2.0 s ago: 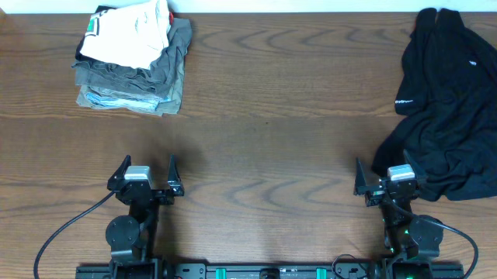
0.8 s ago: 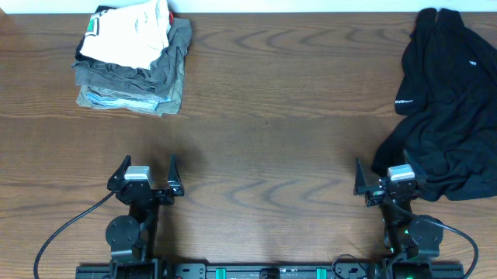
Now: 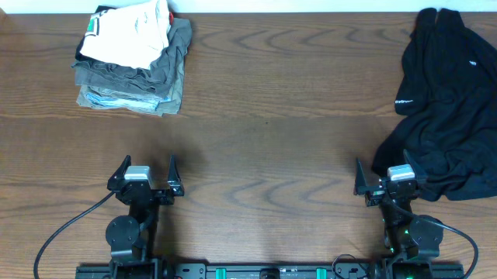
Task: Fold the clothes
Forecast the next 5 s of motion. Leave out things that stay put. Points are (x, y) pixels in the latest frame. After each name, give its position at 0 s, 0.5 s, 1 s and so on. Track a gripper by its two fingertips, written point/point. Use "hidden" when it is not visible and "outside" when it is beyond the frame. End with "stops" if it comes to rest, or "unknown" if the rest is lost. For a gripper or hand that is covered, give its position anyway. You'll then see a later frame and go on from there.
robot's left gripper: (132, 156)/(173, 156) (132, 156)/(173, 156) (133, 155)/(174, 156) (136, 140)/(179, 145) (149, 104)/(187, 107) (185, 56)/(217, 65) (262, 57)/(294, 71) (212, 55)/(249, 59) (206, 62)/(243, 65) (198, 63)/(236, 66) (197, 63)/(236, 66)
robot's right gripper: (358, 158)/(402, 151) (358, 158)/(402, 151) (362, 152)/(409, 145) (367, 134)/(417, 124) (363, 81)/(409, 70) (365, 46)/(407, 41) (414, 41)/(462, 41) (408, 83)/(431, 89) (401, 89)/(415, 93) (408, 80)/(420, 83) (409, 88)/(410, 88)

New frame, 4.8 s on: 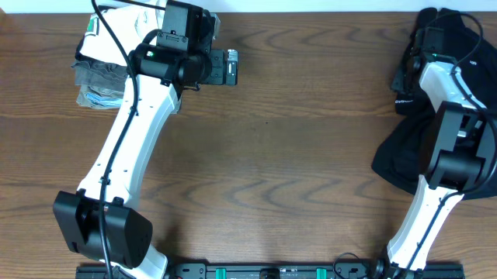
black polo shirt: (450, 118) (450, 118) (417, 114) (377, 110) (344, 109) stops
robot's left gripper: (198, 63)/(236, 66) (190, 61)/(229, 65) (167, 55)/(207, 56) (107, 57)/(151, 49) (130, 85)/(171, 83) (175, 96)/(208, 104) (201, 95)/(229, 107) (209, 98)/(236, 112) (228, 111)/(229, 112) (219, 102)/(239, 111) (215, 106)/(235, 113)
robot's right gripper: (405, 86)/(415, 89) (405, 87)/(405, 87) (350, 64)/(350, 64) (250, 71)/(250, 71) (246, 90)/(281, 76) (301, 118)/(336, 112) (320, 132)/(356, 130) (327, 163)/(364, 163) (328, 180)/(362, 184) (330, 199)/(363, 206) (330, 200)/(363, 208)

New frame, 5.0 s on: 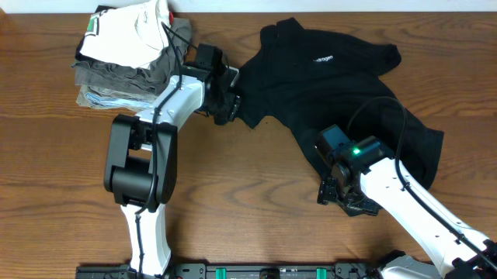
black polo shirt: (344, 109) (344, 109) (320, 109) (320, 109) (320, 109) (320, 109) (310, 102) (300, 94) (292, 89) (292, 95) (291, 100)
robot's left gripper: (215, 105)/(235, 113) (224, 109)/(224, 110) (198, 103)/(198, 103) (198, 104)/(199, 104) (198, 105)/(199, 105) (198, 105)/(199, 105) (192, 100)/(192, 100) (176, 73)/(177, 73) stops
robot's right gripper: (330, 200)/(363, 208) (334, 205)/(364, 212) (327, 188)/(350, 194) (322, 185)/(340, 189) (313, 188)/(329, 190) (320, 187)/(320, 187) (328, 161)/(328, 161) (346, 142)/(346, 142) (379, 135)/(379, 135) (362, 153)/(363, 153) (358, 146)/(369, 147)

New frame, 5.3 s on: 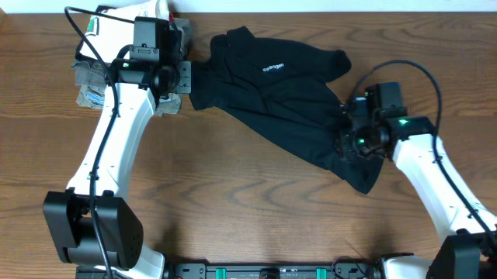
black polo shirt: (290, 102) (290, 102) (290, 102) (290, 102) (290, 102) (290, 100) (287, 94) (284, 88) (283, 84) (294, 85) (304, 87)
robot's left gripper: (178, 74)/(179, 74) (178, 74)/(179, 75) (178, 74)/(179, 75) (178, 74)/(179, 75) (178, 74)/(179, 75) (178, 74)/(179, 74) (164, 42)/(165, 42) (114, 8)/(116, 8) (105, 32)/(107, 32) (115, 45)/(116, 45) (164, 19)/(165, 19)
robot's right gripper: (334, 146)/(349, 144) (335, 155)/(346, 154) (339, 162)/(347, 161) (336, 164)/(348, 162) (335, 166)/(342, 165) (339, 153)/(339, 153) (372, 86)/(372, 86) (478, 29)/(478, 29) outside outside outside

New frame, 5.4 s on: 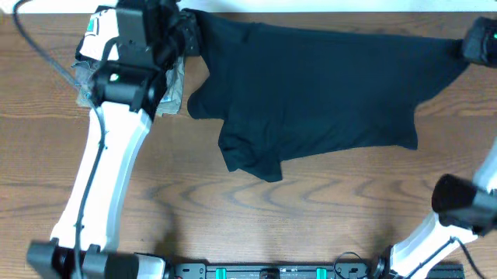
black polo shirt: (312, 88) (309, 90) (306, 94) (306, 101) (305, 106) stops
robot's left gripper: (186, 13)/(187, 13) (204, 4)/(205, 4) (219, 21)/(220, 21) (216, 47)/(217, 47) (208, 74)/(209, 74) (215, 89)/(216, 89) (203, 87)/(228, 91) (185, 84)/(220, 89) (167, 111)/(208, 109) (192, 150)/(227, 150) (221, 159)/(249, 158)
robot's right gripper: (473, 49)/(473, 49) (429, 41)/(429, 41) (414, 41)/(414, 41) (406, 59)/(406, 59) (411, 64)/(411, 64) (412, 69)/(412, 69) (391, 86)/(417, 93) (410, 84)/(439, 95) (432, 75)/(470, 88) (401, 104)/(433, 115) (391, 110)/(421, 121)

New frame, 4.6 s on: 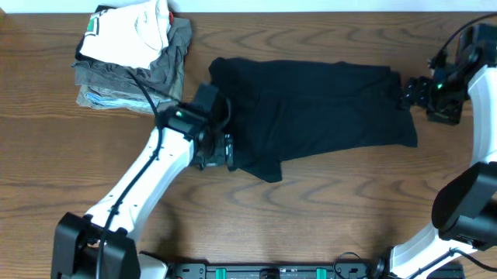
robot's left gripper: (193, 159)/(225, 159) (226, 164)/(253, 165) (244, 167)/(266, 176) (255, 166)/(273, 184) (251, 167)/(263, 185) (254, 171)/(262, 186) (256, 166)/(264, 181) (251, 168)/(251, 169) (249, 140)/(249, 141) (250, 141)/(251, 141) (250, 145)/(250, 146)
robot's right gripper: (395, 107)/(426, 118) (391, 109)/(421, 121) (391, 109)/(421, 120) (391, 109)/(422, 120) (391, 107)/(422, 119) (391, 107)/(422, 118) (391, 107)/(422, 119) (392, 110)/(420, 120) (387, 124)/(411, 133) (387, 141)/(411, 150) (388, 143)/(410, 152)

